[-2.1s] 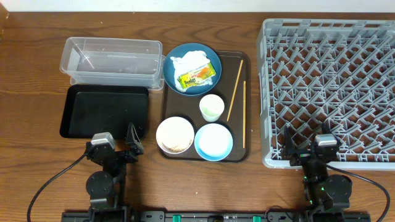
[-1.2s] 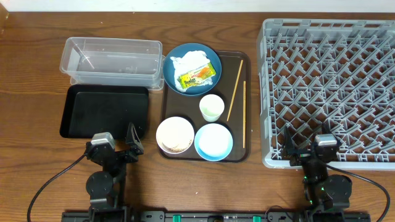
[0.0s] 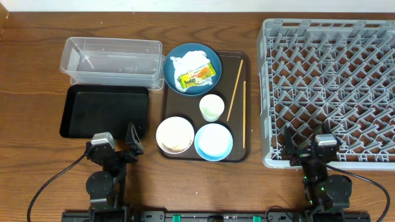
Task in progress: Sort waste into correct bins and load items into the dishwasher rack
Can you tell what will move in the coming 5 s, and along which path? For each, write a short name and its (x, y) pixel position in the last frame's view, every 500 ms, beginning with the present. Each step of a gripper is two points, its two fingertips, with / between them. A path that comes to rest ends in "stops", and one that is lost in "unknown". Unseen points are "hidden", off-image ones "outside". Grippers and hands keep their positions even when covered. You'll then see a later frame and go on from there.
crumpled white napkin: (191, 70) (191, 70) (191, 70) (191, 70) (191, 70) (191, 70) (191, 70) (191, 70) (192, 70) (186, 59) (152, 57)
yellow snack wrapper: (197, 76) (197, 76) (197, 76) (197, 76) (197, 76) (197, 76) (197, 76) (197, 76) (196, 77) (190, 63) (158, 56)
left gripper: (101, 125)/(131, 123) (102, 124)/(134, 123) (99, 120)/(132, 118) (91, 94)/(130, 93) (111, 54)/(148, 53) (167, 54)/(192, 57) (180, 62)/(201, 66) (184, 70)/(201, 75) (189, 76)/(200, 81) (188, 61)/(195, 65) (154, 53)/(160, 55)
right gripper: (286, 127)/(324, 124) (285, 127)/(322, 121) (291, 123)/(336, 113) (294, 107)/(339, 93) (293, 89)/(322, 83) (282, 86)/(294, 102) (278, 86)/(288, 108) stops

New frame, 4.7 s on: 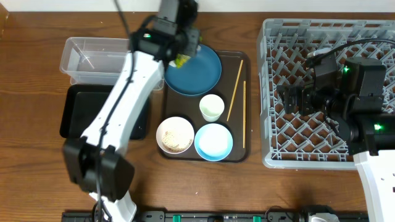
crumpled white napkin: (183, 51) (131, 61) (112, 63) stops
yellow snack wrapper: (187, 53) (138, 57) (129, 61) (138, 63) (138, 63) (138, 63) (138, 63) (138, 63) hidden hidden hidden
white cup: (212, 108) (212, 108) (212, 108) (212, 108) (212, 108) (212, 108) (212, 105) (214, 90) (213, 72) (212, 68) (210, 67)
left gripper: (186, 51)/(192, 54) (133, 55)/(139, 56) (114, 50)/(130, 47) (125, 51)/(152, 46) (178, 89)/(199, 92) (191, 106)/(204, 107) (201, 108)/(206, 105) (201, 94)/(205, 89) (197, 77)/(200, 71) (196, 74)/(198, 66) (196, 74)/(198, 63)
right gripper: (278, 88)/(288, 110) (278, 87)/(288, 109) (278, 87)/(288, 109) (278, 87)/(288, 109) (278, 87)/(288, 109) (278, 87)/(287, 109) (275, 86)/(285, 108) (264, 77)/(277, 98) (243, 74)/(251, 66) (220, 78)/(226, 58) (215, 77)/(222, 57)

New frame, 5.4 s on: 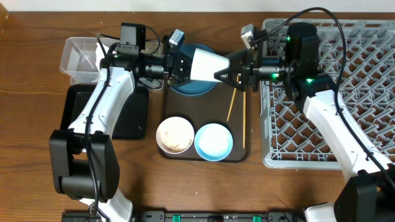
white cup: (209, 66) (263, 55) (296, 80) (297, 107) (292, 115) (288, 117) (287, 117) (287, 117) hidden hidden (287, 117)
dark blue plate: (192, 69) (192, 69) (192, 69) (192, 69) (192, 69) (192, 69) (192, 69) (192, 69) (201, 66) (244, 51) (288, 36)
left gripper: (195, 75)/(197, 60) (202, 72)/(206, 67) (195, 77)/(198, 73) (191, 81)/(193, 77) (189, 81)/(190, 77) (187, 81)/(189, 76) (185, 79)/(186, 74) (170, 79)/(171, 73) (149, 83)/(147, 76) (151, 82)/(149, 75) (153, 81)/(151, 74)
right gripper: (214, 75)/(222, 57) (265, 59)/(273, 51) (295, 81)/(303, 70) (292, 103)/(306, 98) (286, 111)/(304, 108) (282, 105)/(303, 104) (270, 83)/(285, 76) (239, 71)/(242, 58) (220, 72)/(224, 66) (260, 62)/(264, 57) (300, 53)/(305, 48)

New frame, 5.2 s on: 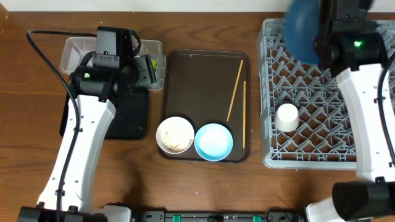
dark blue plate: (305, 30) hidden hidden (362, 44) stops
right gripper: (316, 49)/(321, 44) (343, 46)/(349, 43) (350, 42)/(357, 41) (346, 43)/(355, 42) (343, 41)/(356, 40) (334, 37)/(345, 33) (322, 32)/(326, 21) (294, 36)/(291, 20) (239, 79)/(227, 69) (225, 100)/(219, 95) (223, 121)/(226, 122)

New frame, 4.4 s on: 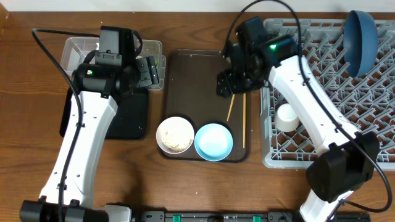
light blue bowl: (214, 142) (213, 142) (212, 142) (225, 112) hidden (303, 32) (298, 34) (298, 31) (300, 28) stops
right gripper: (226, 96)/(218, 90) (223, 117)/(224, 116) (222, 134)/(229, 137) (236, 108)/(241, 110) (285, 50)/(290, 48) (306, 38)/(310, 32) (304, 38)/(309, 32) (300, 41)/(306, 31) (297, 44)/(302, 29) (301, 41)/(308, 26) (300, 42)/(311, 26)

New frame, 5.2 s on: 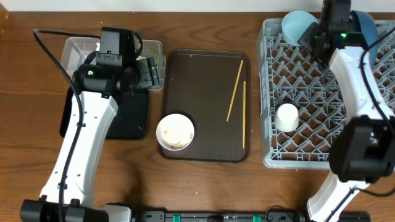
light blue bowl: (300, 28) (300, 28) (299, 28) (298, 28) (300, 31) (313, 45) (312, 55) stops
right gripper: (299, 42)/(311, 26) (295, 46)/(307, 31) (296, 42)/(307, 29) (297, 40)/(307, 29) (300, 39)/(309, 29) (309, 41)/(316, 34) (311, 47)/(319, 38) (306, 52)/(314, 39) (315, 58)/(324, 47) stops

